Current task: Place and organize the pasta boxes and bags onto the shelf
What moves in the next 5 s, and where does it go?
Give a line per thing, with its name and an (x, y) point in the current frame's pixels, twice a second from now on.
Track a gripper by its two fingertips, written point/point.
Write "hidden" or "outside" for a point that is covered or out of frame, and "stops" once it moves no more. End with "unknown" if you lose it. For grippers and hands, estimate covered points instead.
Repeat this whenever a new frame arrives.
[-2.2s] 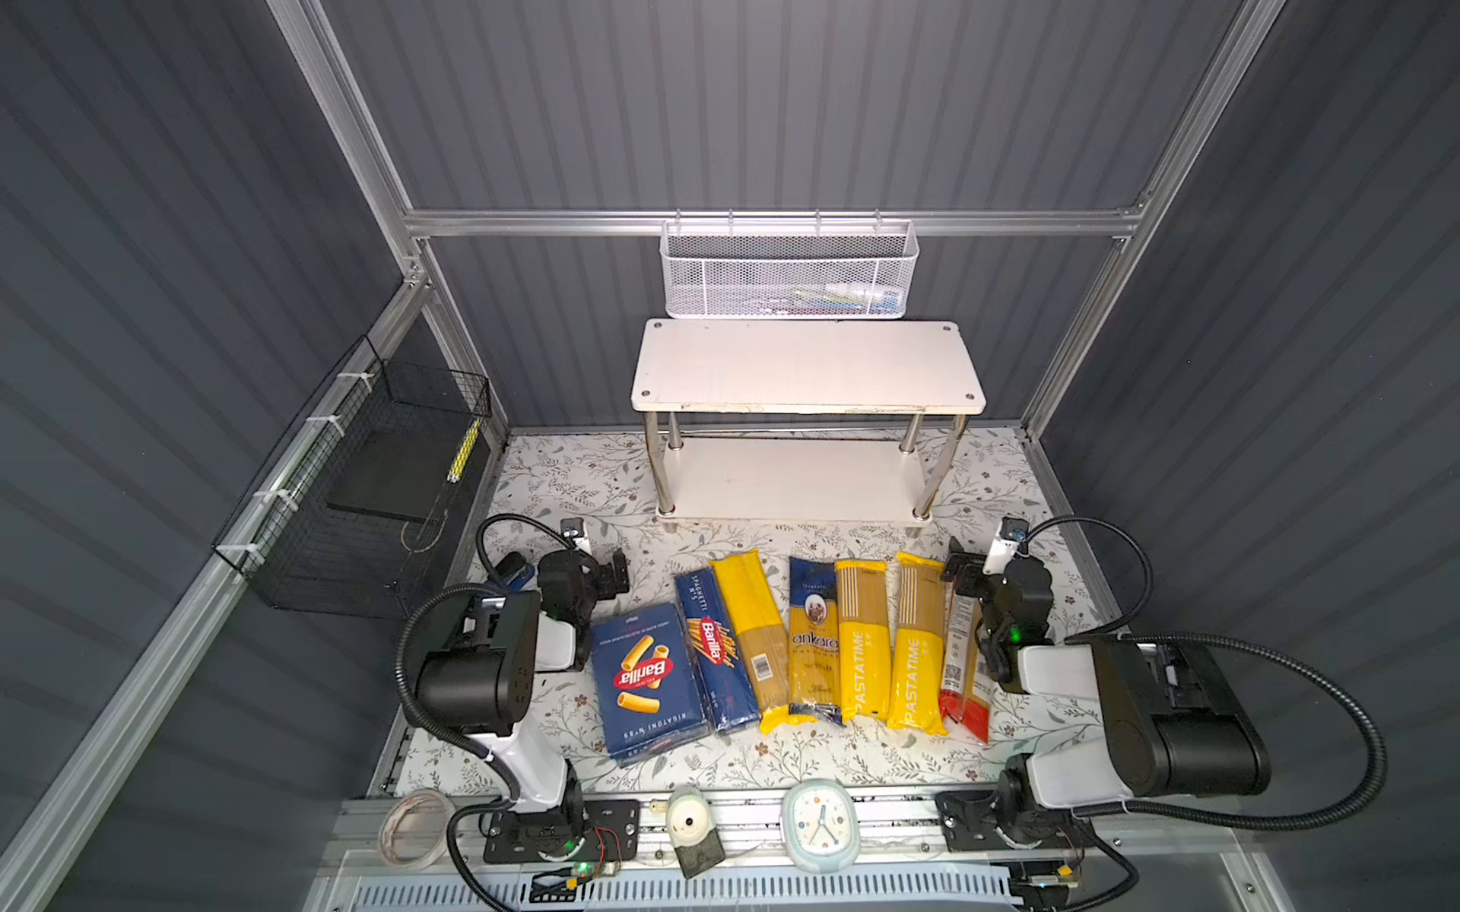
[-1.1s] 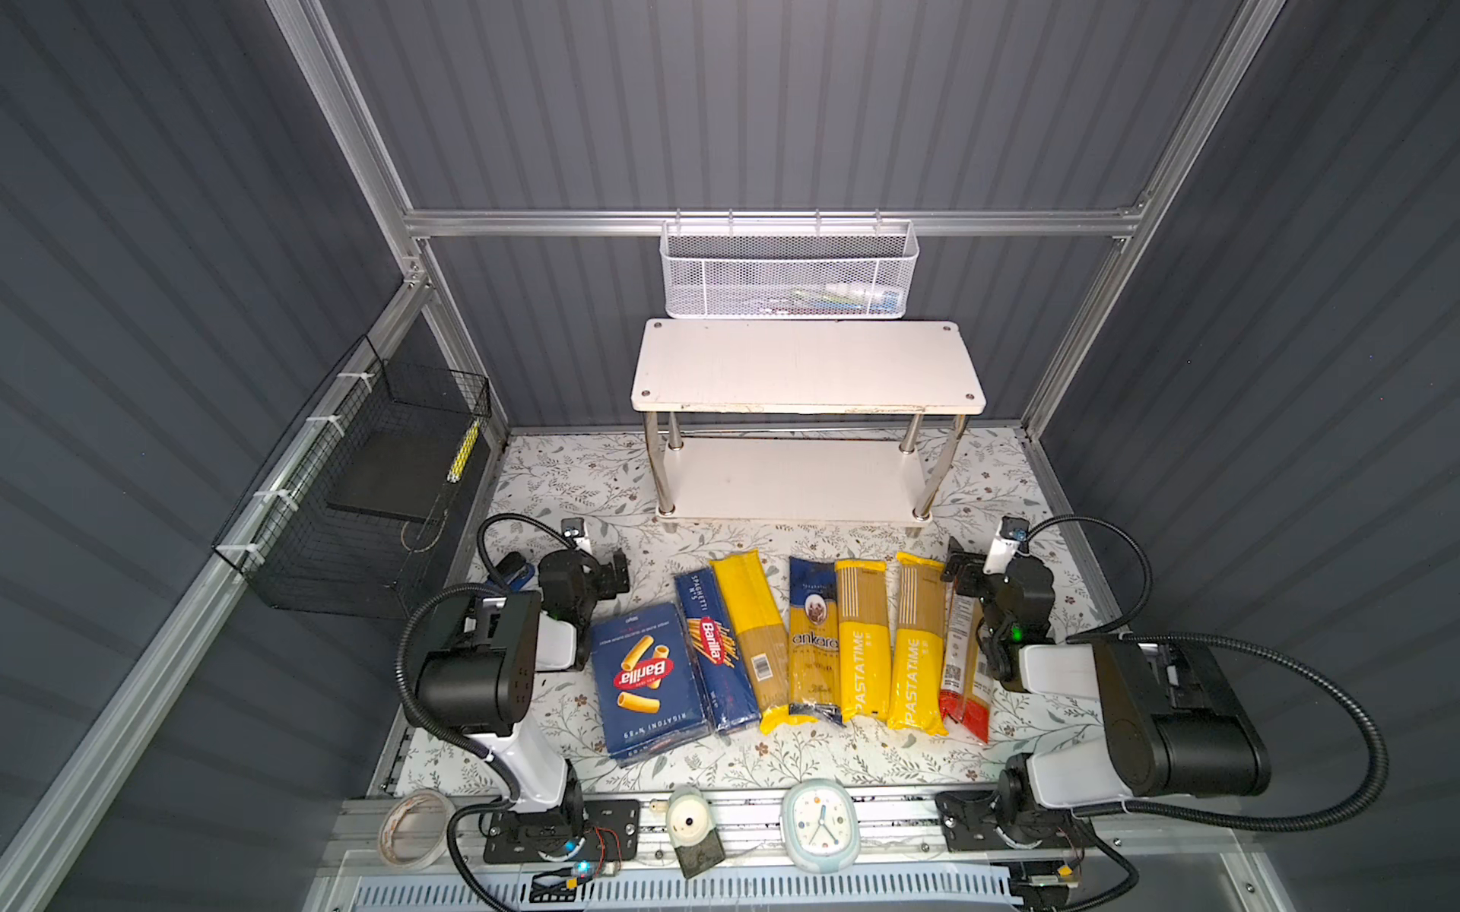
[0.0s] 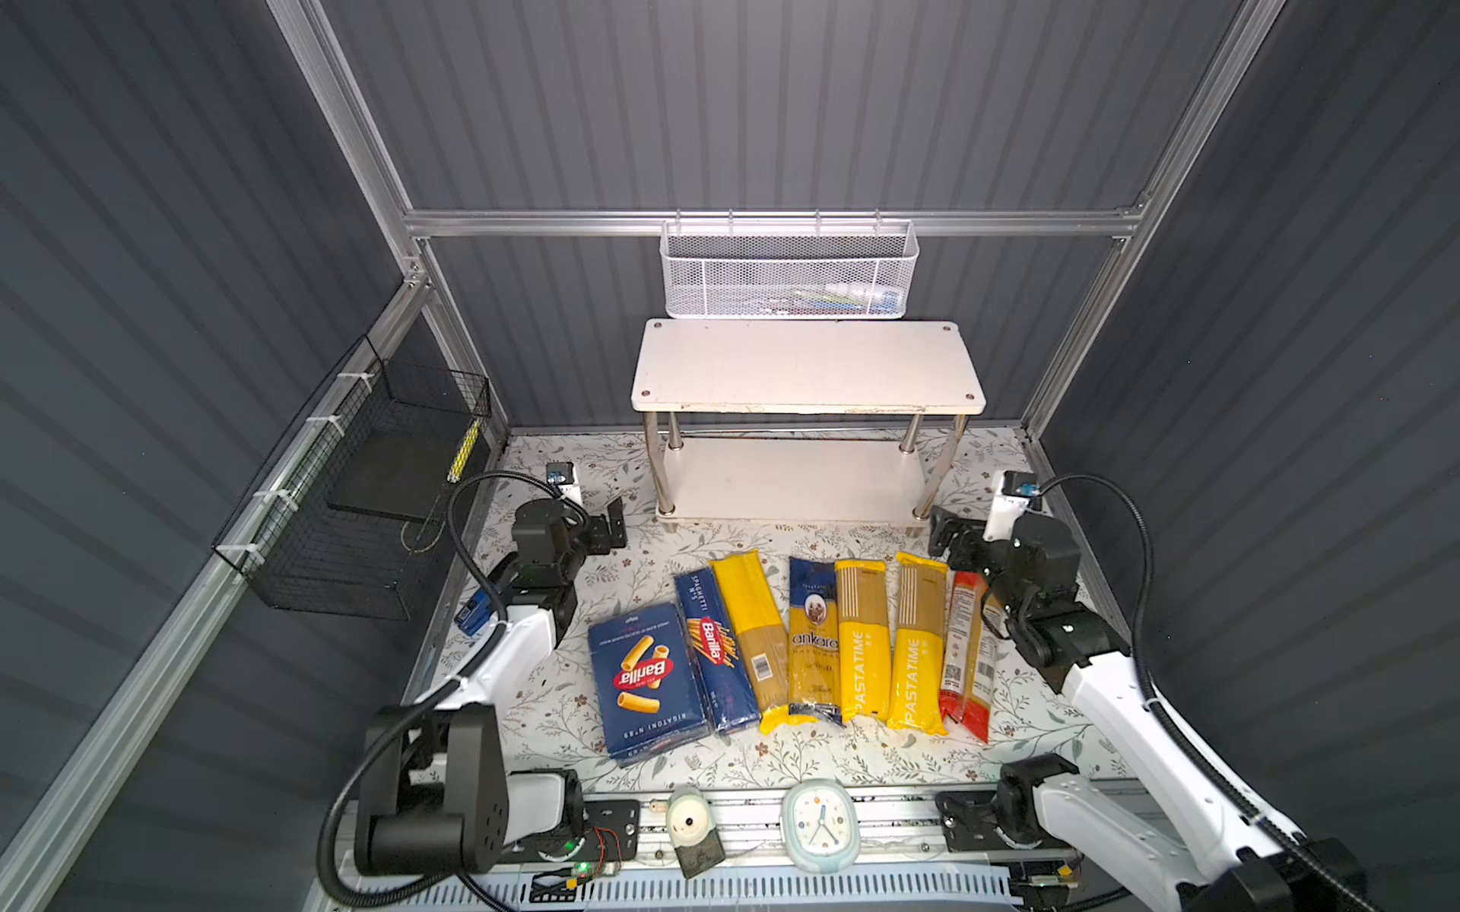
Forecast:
robot's left gripper: (562, 503)/(620, 502) (602, 566)/(655, 567) (611, 568)/(662, 573) stops
robot's right gripper: (934, 510)/(991, 516) (868, 599)/(921, 598) (855, 624)/(905, 626) (845, 629)/(896, 634) (842, 633)/(893, 636) (842, 631)/(893, 634) (853, 638)/(902, 640) (846, 637)/(895, 638) (848, 637)/(889, 636) (853, 636)/(886, 635) (867, 637)/(887, 638)

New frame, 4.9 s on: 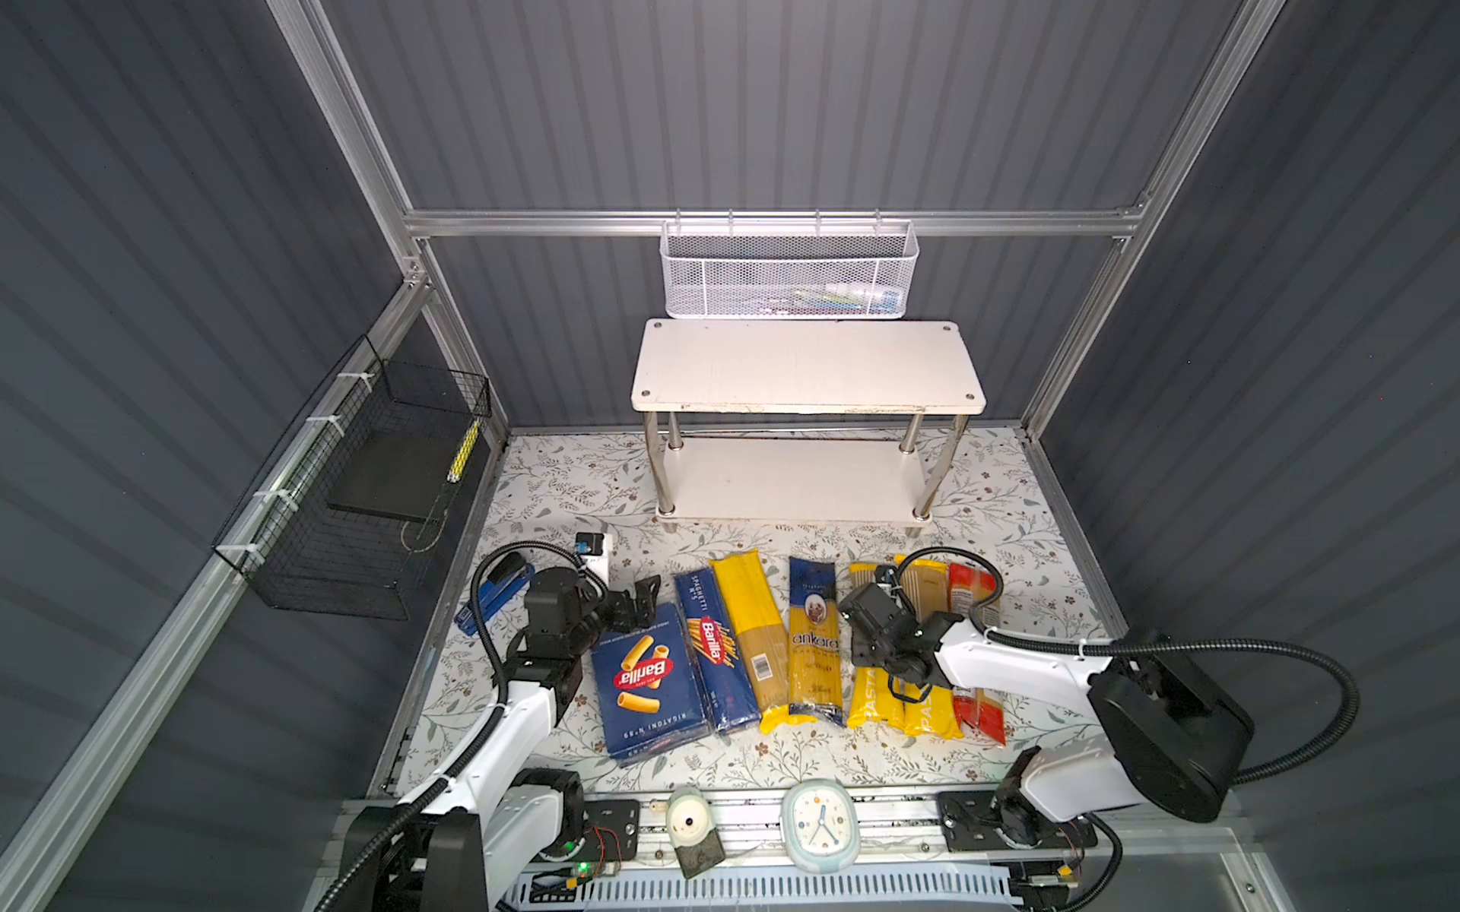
yellow Pastatime spaghetti bag: (876, 645) (878, 648) (881, 633) (900, 609) (932, 583) (962, 553) (971, 492) (985, 435) (994, 352) (978, 333) (963, 342)
robot's right gripper: (862, 637)/(888, 638) (869, 638)/(888, 639) (869, 628)/(886, 629) (881, 605)/(898, 606) (921, 592)/(938, 594) (946, 541)/(963, 540) (952, 482)/(971, 481) (969, 427)/(988, 428) (976, 344)/(995, 347) (964, 326)/(981, 330) (949, 336)/(966, 340)

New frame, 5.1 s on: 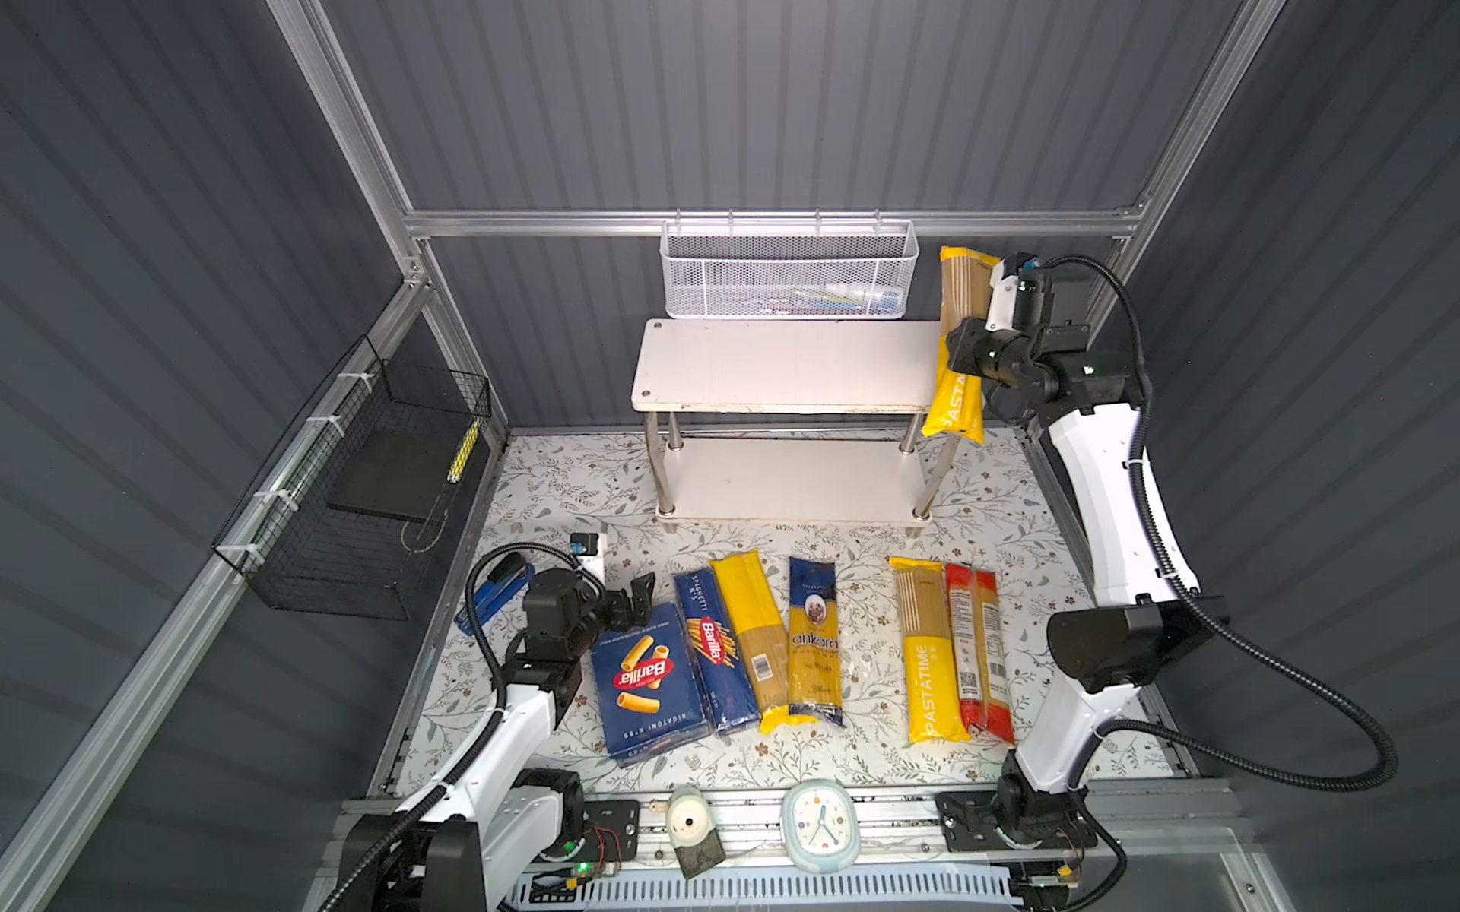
robot's left gripper: (599, 573)/(653, 577) (600, 575)/(653, 579) (600, 575)/(653, 579) (600, 575)/(653, 579) (600, 575)/(653, 579) (600, 575)/(653, 578) (600, 573)/(653, 577) (604, 574)/(657, 579) (624, 571)/(672, 579) stops
robot's right gripper: (948, 337)/(965, 341) (950, 334)/(967, 338) (951, 334)/(968, 338) (940, 337)/(964, 344) (944, 304)/(986, 316) (976, 354)/(1024, 361) (947, 476)/(991, 479) (895, 615)/(935, 616) (828, 627)/(875, 625) (802, 636)/(852, 634) (794, 647)/(844, 644)

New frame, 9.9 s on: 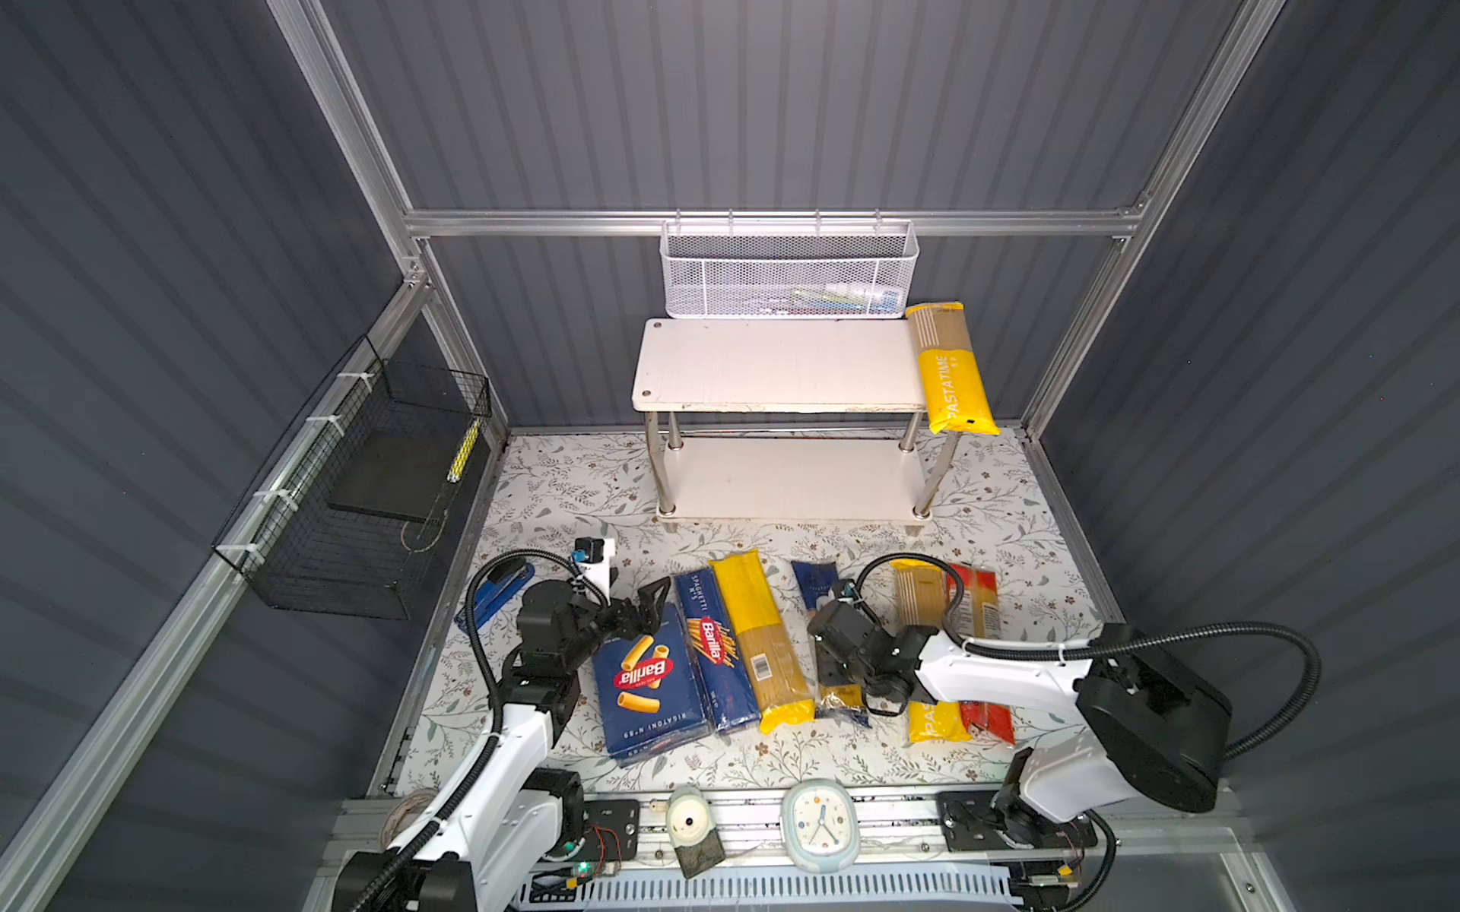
blue and gold spaghetti bag: (830, 643) (839, 645) (858, 645) (852, 613) (845, 581) (839, 554) (843, 535) (846, 486) (876, 438) (881, 383) (889, 369)
robot's right gripper: (819, 654)/(848, 651) (832, 655)/(853, 653) (849, 658)/(868, 657) (859, 648)/(875, 648) (841, 596)/(857, 594) (829, 567)/(845, 563) (835, 552)/(851, 547) (842, 505)/(859, 501) (868, 457)/(886, 454) (871, 404)/(889, 402) (879, 389)/(898, 388)

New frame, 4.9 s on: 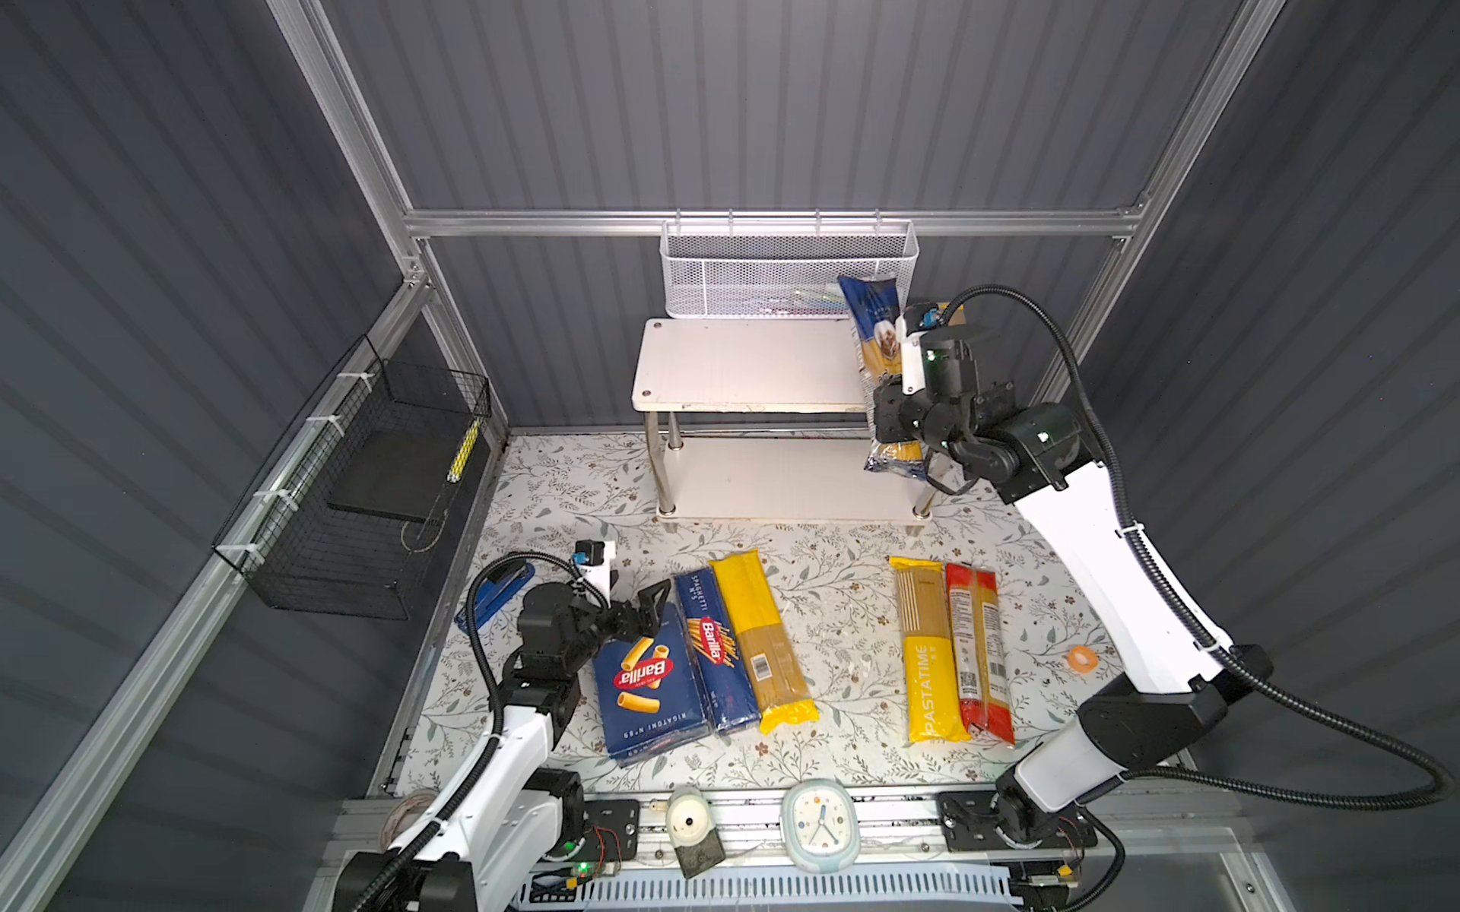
blue and gold spaghetti bag: (887, 376) (897, 340) (876, 356) (876, 347) (883, 344) (890, 351) (889, 365) stops
robot's right gripper: (876, 395)/(895, 393) (881, 362)/(900, 361) (866, 371)/(884, 370) (865, 364)/(883, 363) (872, 360)/(890, 360) (879, 365)/(901, 365) (876, 356)/(908, 358) (896, 348)/(934, 349) (893, 423)/(928, 422) (872, 435)/(905, 433) (856, 419)/(890, 416)

